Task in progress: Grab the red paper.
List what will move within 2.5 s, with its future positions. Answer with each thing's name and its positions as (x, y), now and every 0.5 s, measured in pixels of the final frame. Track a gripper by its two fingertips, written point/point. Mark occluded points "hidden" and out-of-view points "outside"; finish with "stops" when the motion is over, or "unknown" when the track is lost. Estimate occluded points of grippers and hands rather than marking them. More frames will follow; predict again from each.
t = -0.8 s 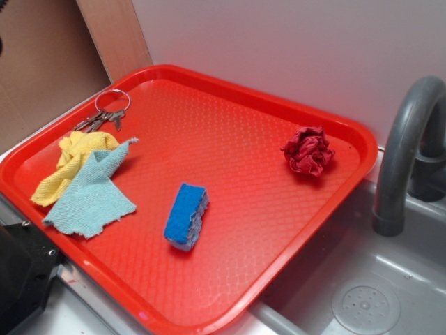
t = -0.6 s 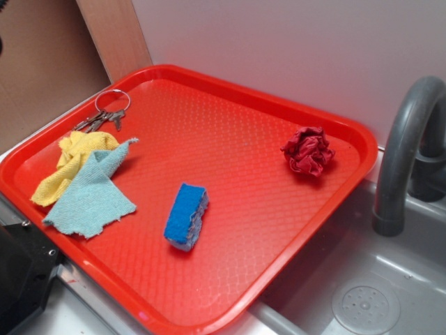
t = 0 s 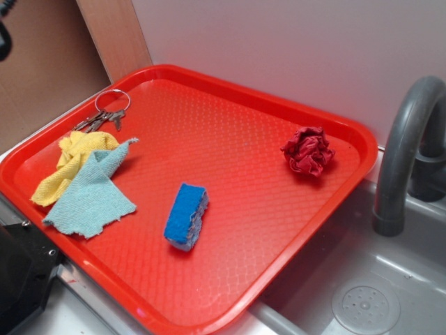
black robot gripper: outside outside (150, 54)/(187, 74) (240, 87)/(277, 101) (276, 124)/(313, 143) (290, 143)/(324, 163)

